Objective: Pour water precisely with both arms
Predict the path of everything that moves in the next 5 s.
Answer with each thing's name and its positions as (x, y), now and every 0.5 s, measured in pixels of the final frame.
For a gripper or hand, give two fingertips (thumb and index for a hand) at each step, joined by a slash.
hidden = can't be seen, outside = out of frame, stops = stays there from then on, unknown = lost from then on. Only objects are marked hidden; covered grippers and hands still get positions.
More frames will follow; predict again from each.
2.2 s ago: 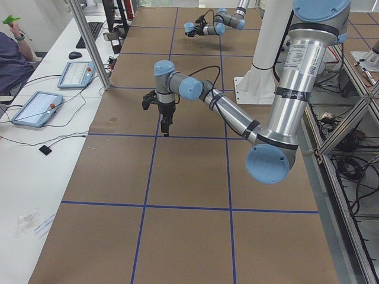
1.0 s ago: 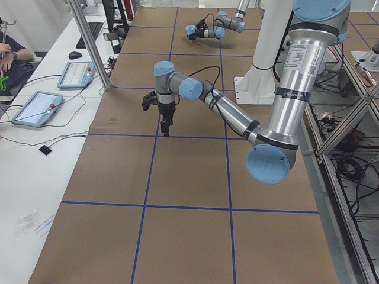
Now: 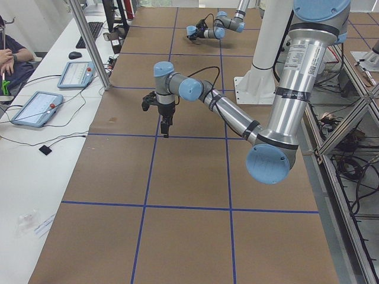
human hand on the right: (3, 65)/(2, 74) (3, 66)/(2, 74) (3, 66)/(2, 75) (3, 66)/(2, 75) (3, 66)/(2, 75) (4, 66)/(2, 74) (4, 65)/(4, 73) (4, 64)/(4, 73) (4, 63)/(3, 72) (4, 59)/(2, 67) (6, 52)/(2, 59)
robot's left gripper: (166, 138)/(170, 126) (166, 138)/(170, 126) (166, 137)/(170, 126) (166, 137)/(170, 126) (166, 138)/(170, 126) (166, 138)/(170, 126) (166, 138)/(170, 126) (166, 138)/(170, 126) (163, 133)/(167, 122) (158, 109)/(160, 98) (168, 97)/(168, 84)
robot's right gripper: (189, 36)/(194, 30) (189, 36)/(194, 30) (190, 36)/(196, 29) (192, 34)/(197, 28) (194, 36)/(199, 29) (198, 33)/(204, 26) (200, 29)/(205, 21) (192, 25)/(197, 15) (179, 19)/(183, 8) (165, 14)/(166, 3) (160, 5)/outside

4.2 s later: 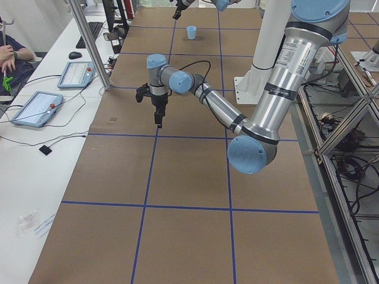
human hand on the left: (9, 47)/(14, 51) (8, 45)/(13, 50) (7, 43)/(12, 48) outside outside outside outside outside outside (3, 51)/(6, 54) (6, 52)/(10, 56)
human hand on the right: (4, 63)/(2, 72) (5, 56)/(2, 63) (6, 49)/(2, 55) (6, 39)/(2, 41) (3, 27)/(1, 23) (2, 23)/(0, 17) (2, 24)/(0, 18) (2, 26)/(0, 22) (3, 39)/(1, 40) (5, 52)/(1, 58) (6, 59)/(3, 66)
robot's left gripper: (159, 122)/(162, 111) (161, 101)/(162, 89) (176, 94)/(176, 82) (183, 91)/(183, 79) (182, 92)/(182, 81) (182, 92)/(182, 84) (181, 91)/(181, 86) (180, 92)/(180, 88) (180, 92)/(180, 90) (179, 89)/(179, 89) (177, 86)/(177, 86)
robot's right gripper: (171, 18)/(173, 7) (161, 9)/outside (161, 4)/outside (166, 6)/outside (168, 8)/(168, 2) stops

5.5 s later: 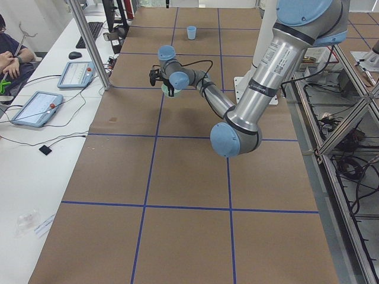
pale green bowl: (171, 89) (167, 123) hidden hidden hidden hidden hidden hidden (181, 162) stops
robot's left gripper: (172, 101)/(172, 101) (166, 131)/(166, 131) (164, 161)/(164, 160) (166, 170)/(167, 170) (170, 170)/(170, 170) (175, 168)/(175, 168) (178, 168)/(178, 167) (180, 168)/(180, 167) (181, 169)/(181, 165) (180, 175)/(182, 161) (174, 176)/(177, 159)

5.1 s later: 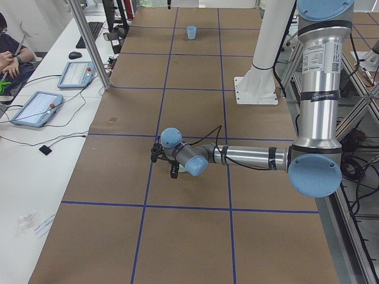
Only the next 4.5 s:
robot's left gripper: (174, 176)/(176, 160) (155, 173)/(160, 157) (133, 179)/(142, 163) (140, 197)/(148, 178) (147, 206)/(152, 185) (150, 205)/(155, 184) stops
robot's right gripper: (171, 10)/(172, 5) (174, 11)/(174, 6) (175, 12)/(175, 7) (177, 9)/(178, 5) (181, 7)/(182, 3) (181, 6)/(182, 2) stops

